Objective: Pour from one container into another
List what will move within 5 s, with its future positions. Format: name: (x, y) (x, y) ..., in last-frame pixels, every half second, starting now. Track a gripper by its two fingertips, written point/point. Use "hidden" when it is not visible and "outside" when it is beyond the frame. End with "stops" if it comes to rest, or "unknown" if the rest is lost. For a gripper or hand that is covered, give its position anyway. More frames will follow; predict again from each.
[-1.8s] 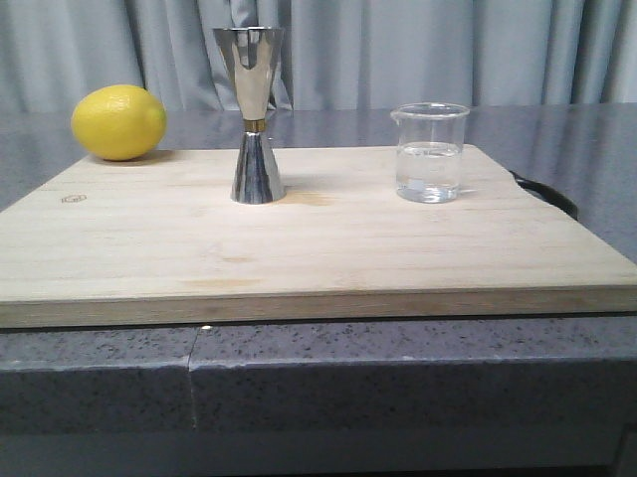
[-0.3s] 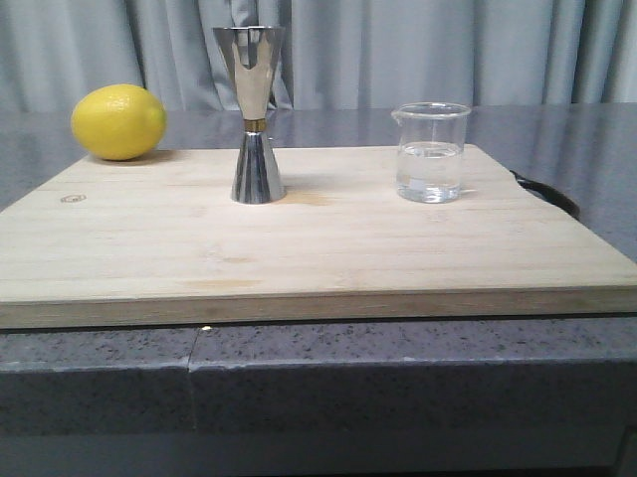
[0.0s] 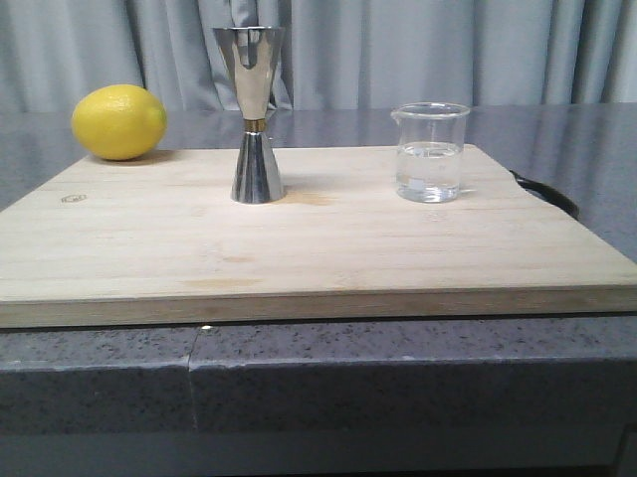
robot's left gripper: outside outside outside outside outside outside outside (97, 50)/(116, 45) (170, 82)/(180, 80) (268, 98)/(280, 101) (282, 78)/(292, 81)

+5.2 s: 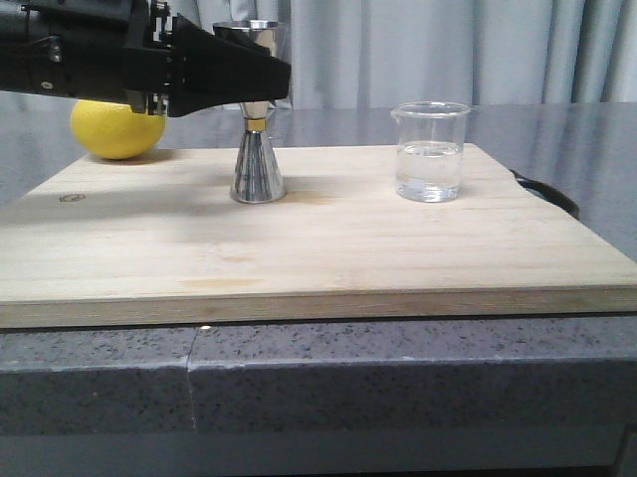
steel double-cone jigger: (254, 112) (258, 81) (260, 65) stops
robot's left gripper: (283, 78)/(291, 80) (287, 44)/(296, 41) (289, 26)/(298, 22) stops
robot's right gripper: outside outside outside outside (401, 77)/(485, 66) (400, 127)/(484, 112) (365, 148)/(442, 133) (373, 164)/(433, 152) (381, 166)/(425, 157) (367, 26)/(413, 21) outside

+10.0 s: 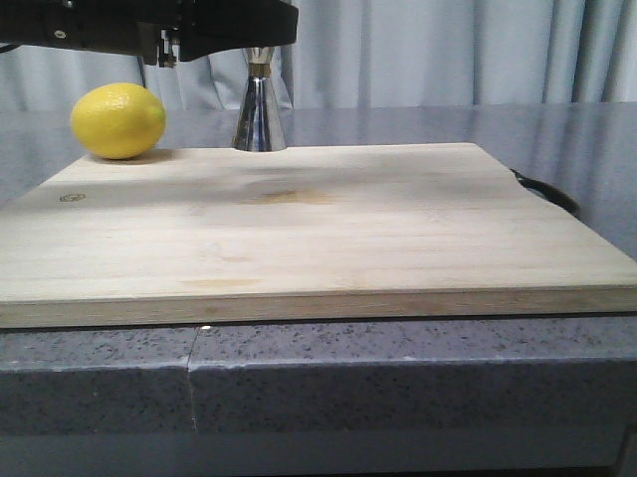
steel double-cone jigger: (260, 65) (260, 65) (260, 65) (260, 65) (260, 65) (260, 65) (260, 65) (260, 65) (260, 65) (261, 72) (262, 84)
robot's right gripper: outside outside outside (418, 78)/(462, 74) (399, 139)/(439, 135) (397, 148)/(436, 140) (410, 162)/(475, 149) (568, 89)/outside outside outside outside

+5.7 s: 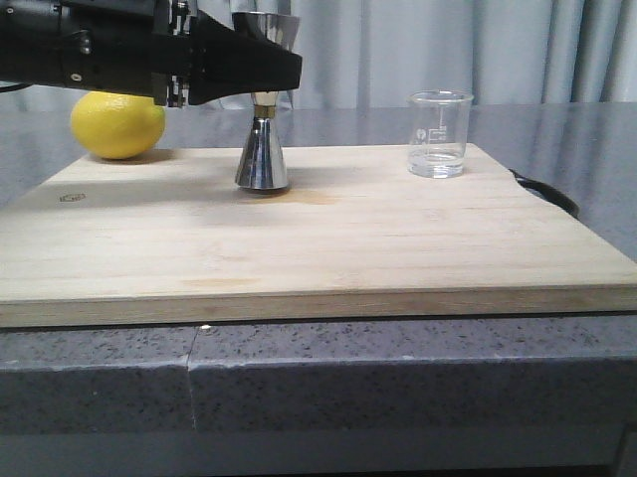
steel double-cone jigger: (265, 101) (266, 107) (267, 109) (263, 111) (258, 113) stops
robot's left gripper: (296, 73)/(304, 72) (298, 78)/(307, 77) (298, 82)/(307, 81) (299, 87)/(307, 88) (287, 107)/(300, 110) (124, 38)/(143, 42) outside stops

